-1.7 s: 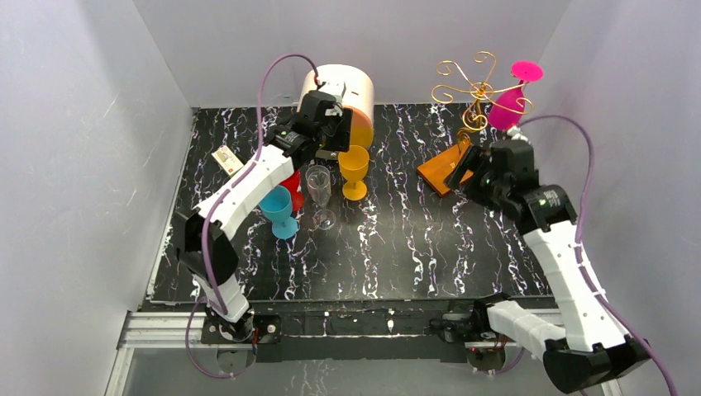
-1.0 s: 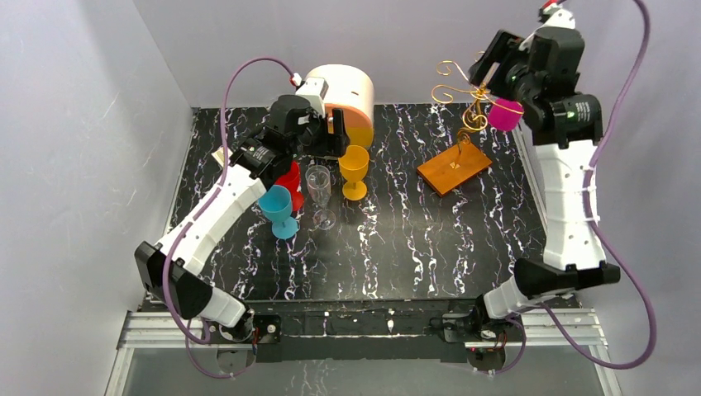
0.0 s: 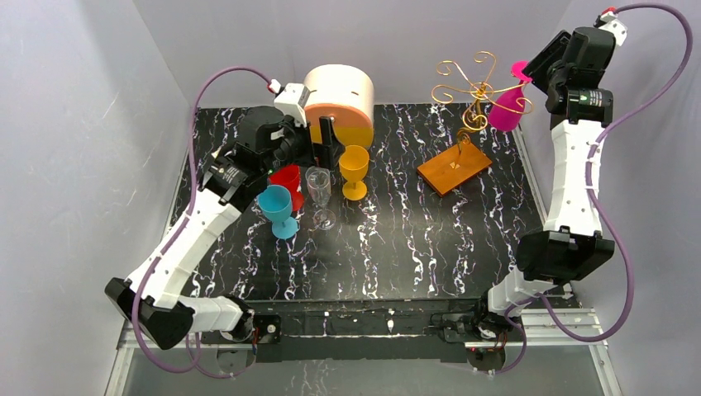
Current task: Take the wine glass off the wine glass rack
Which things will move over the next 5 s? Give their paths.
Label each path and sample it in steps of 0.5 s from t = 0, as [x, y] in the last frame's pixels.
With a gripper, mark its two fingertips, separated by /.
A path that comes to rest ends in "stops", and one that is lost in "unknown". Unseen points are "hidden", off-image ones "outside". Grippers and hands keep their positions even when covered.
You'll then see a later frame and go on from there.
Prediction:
pink wine glass: [513, 100] [512, 100] [511, 100] [509, 99] [513, 96] [521, 96] [525, 96] [524, 97] [524, 98] [526, 96] [529, 95]
robot's right gripper: [532, 64]/[547, 76] [532, 67]/[546, 80] [531, 71]/[541, 83] [530, 70]/[537, 78] [534, 70]/[536, 72] [534, 67]/[535, 68] [531, 68]/[531, 68] stops

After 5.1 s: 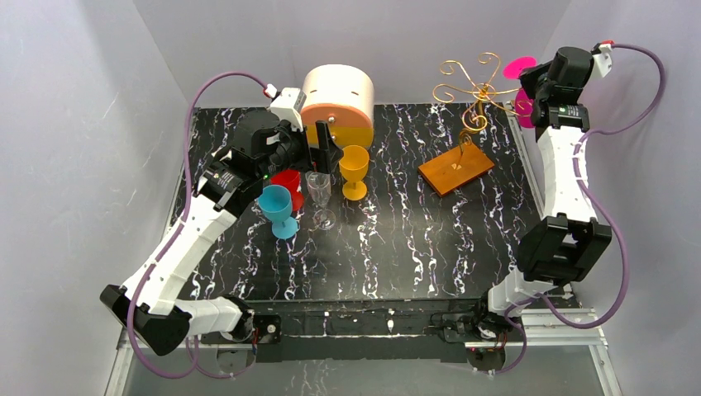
pink wine glass: [529, 95] [532, 96] [528, 99] [522, 97] [517, 88] [513, 77] [502, 60] [486, 44] [477, 38] [461, 48] [435, 84]
robot's right gripper: [528, 71]/[528, 71] [533, 73]/[533, 73] [535, 74]/[535, 74] [526, 78]/[526, 78] [517, 69]/[517, 69] [514, 57]/[514, 57] [502, 42]/[502, 42] [478, 39]/[478, 39] [470, 31]/[470, 31] [458, 54]/[458, 54] [436, 95]/[436, 95]

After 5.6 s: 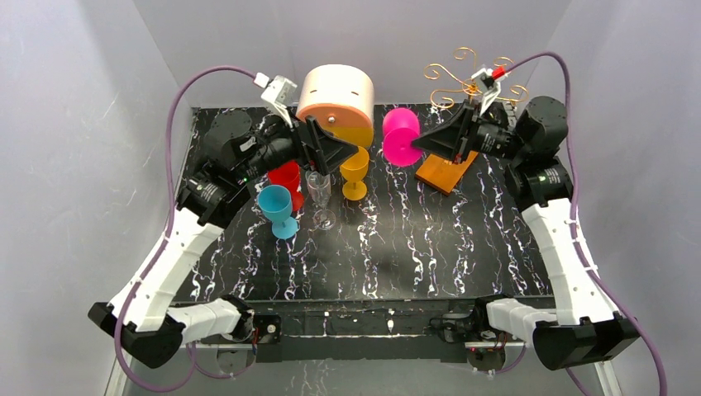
pink wine glass: [401, 136] [391, 159] [387, 164] [381, 163] [375, 161] [379, 163] [382, 160] [383, 160] [383, 161] [381, 165] [382, 182]
robot's left gripper: [335, 135]/[357, 146] [371, 161]/[381, 168] [381, 169]/[383, 171] [384, 173]/[384, 174] [376, 174]/[377, 175] [378, 177]/[379, 178] [382, 173]/[382, 174] [383, 173]/[383, 174] [382, 176]/[383, 177] [365, 162]/[382, 181] [338, 143]/[366, 158]
robot's right gripper: [411, 139]/[411, 139] [400, 162]/[400, 162] [398, 165]/[398, 165] [396, 169]/[397, 167] [399, 172]/[404, 169] [392, 184]/[394, 181] [383, 190]/[383, 190] [384, 185]/[384, 184] [384, 186]/[384, 186] [386, 201]/[386, 201] [393, 228]/[393, 228]

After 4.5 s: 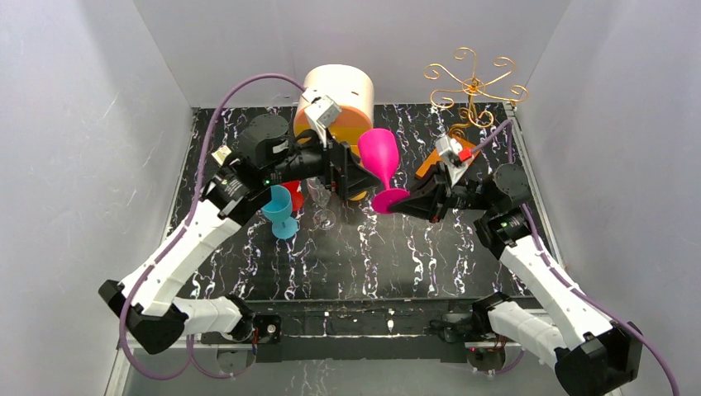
pink wine glass: [381, 165] [382, 184] [383, 195] [384, 196] [379, 198] [375, 200] [371, 203] [367, 203] [359, 204] stops
robot's left gripper: [361, 160]/[380, 179] [337, 143]/[365, 157] [345, 146]/[363, 147] [360, 155]/[369, 153] [363, 173]/[366, 173] [364, 176]/[364, 176] [364, 174]/[364, 174] [359, 174]/[359, 175] [349, 175]/[350, 176] [351, 185]/[352, 185] [349, 188]/[350, 189]
robot's right gripper: [387, 204]/[387, 204] [393, 229]/[393, 229] [396, 240]/[396, 240] [400, 239]/[400, 239] [397, 239]/[397, 239] [395, 239]/[395, 239] [397, 239]/[394, 231] [400, 244]/[397, 226] [401, 247]/[398, 226] [402, 245]/[401, 223] [404, 226]/[411, 203]

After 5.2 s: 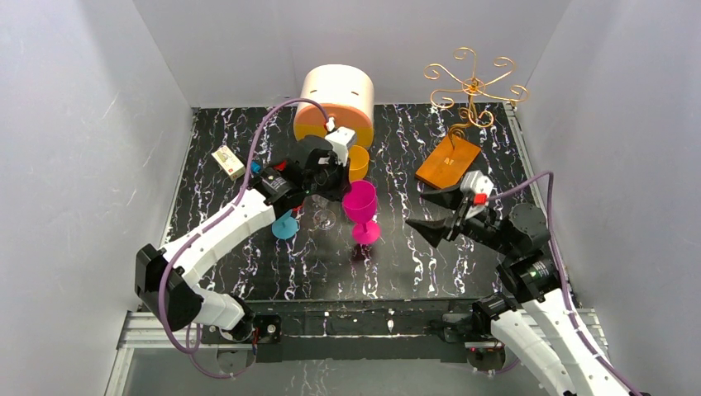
robot's left gripper: [349, 187]/[350, 188] [348, 183]/[349, 183] [349, 181]/[350, 181] [354, 182]/[355, 182] [358, 184]/[359, 184] [359, 184]/[360, 185] [361, 182]/[362, 182] [363, 182]/[365, 182] [358, 179]/[364, 182] [355, 171]/[368, 178] [326, 142]/[361, 156]
robot's right gripper: [405, 217]/[419, 194] [419, 194]/[441, 194] [428, 195]/[450, 204] [425, 197]/[448, 208] [426, 197]/[450, 210] [429, 196]/[452, 209] [428, 196]/[452, 209] [429, 196]/[453, 209] [432, 196]/[456, 209] [434, 190]/[458, 202] [415, 183]/[439, 183]

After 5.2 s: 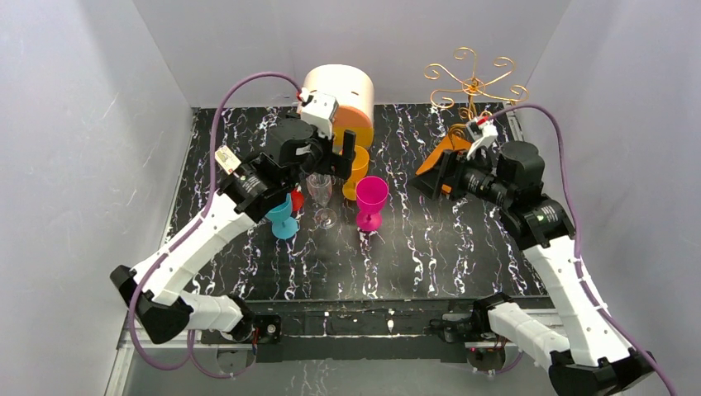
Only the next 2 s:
robot's left gripper: [318, 140]/[354, 153] [288, 141]/[327, 149] [246, 138]/[288, 138] [233, 145]/[274, 138] [233, 144]/[274, 137]
robot's right gripper: [409, 180]/[431, 175] [400, 156]/[419, 145] [417, 131]/[447, 125] [467, 109]/[502, 113] [471, 121]/[505, 126]

